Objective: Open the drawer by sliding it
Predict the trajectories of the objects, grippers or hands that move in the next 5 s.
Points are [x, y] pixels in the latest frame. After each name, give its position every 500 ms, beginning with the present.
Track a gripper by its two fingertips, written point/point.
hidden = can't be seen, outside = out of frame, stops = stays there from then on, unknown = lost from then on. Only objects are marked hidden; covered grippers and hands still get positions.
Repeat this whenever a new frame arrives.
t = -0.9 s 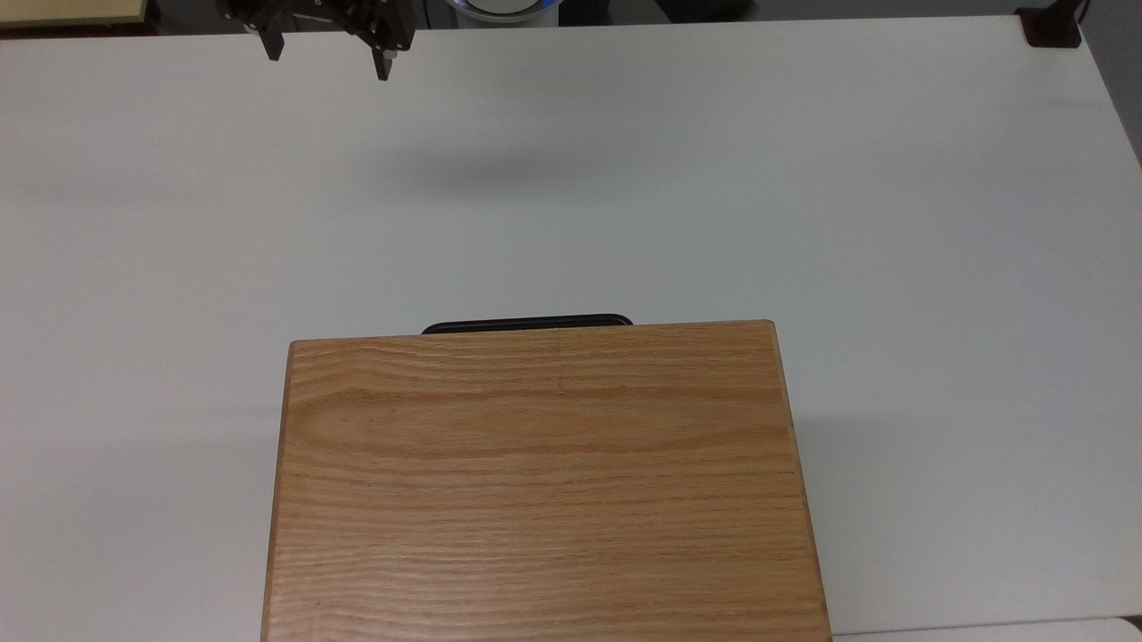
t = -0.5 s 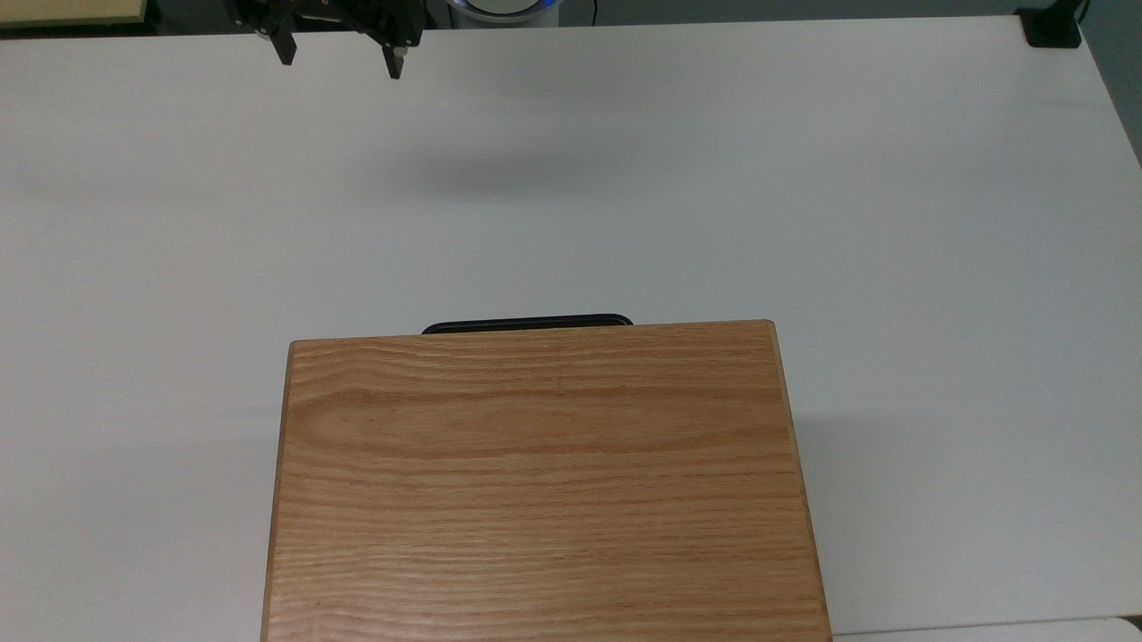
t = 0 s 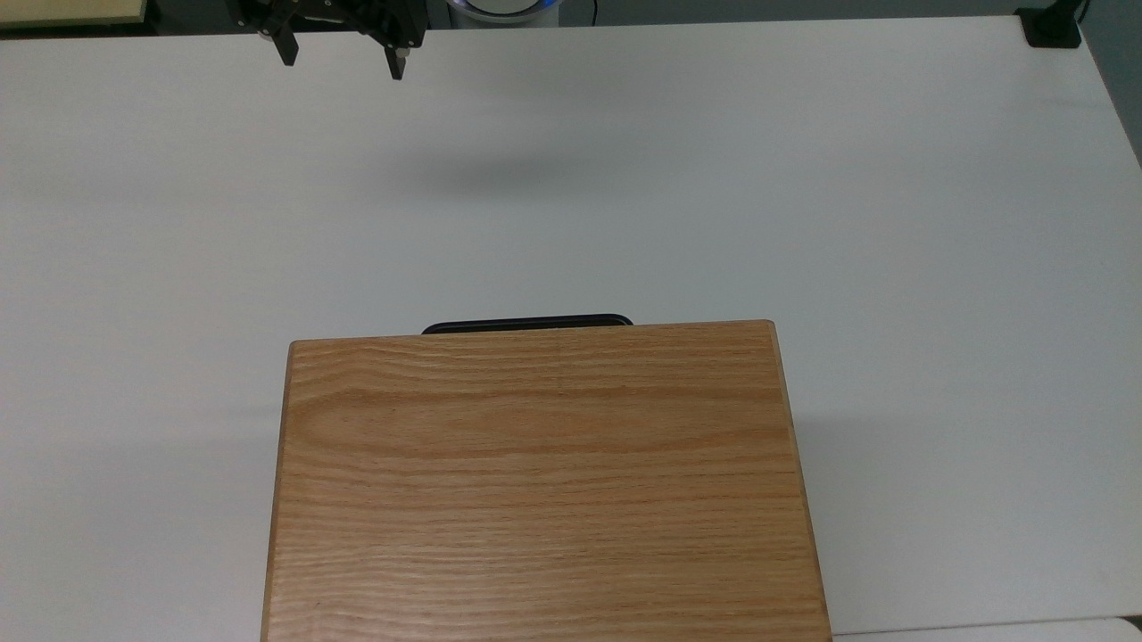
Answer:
wooden drawer with black handle: [541, 496] [541, 496] [541, 496] [541, 496] [541, 496] [541, 496] [541, 492] [536, 402] [530, 297] [528, 248] [528, 241]
gripper: [302, 68]/[398, 80] [310, 77]/[405, 86] [332, 133]/[416, 157] [427, 185]/[461, 230] [491, 253]/[509, 292] [518, 311]/[532, 338] [525, 331]/[529, 340] [522, 258]/[527, 266] [514, 139]/[521, 147] [513, 108]/[526, 122] [476, 54]/[548, 79]

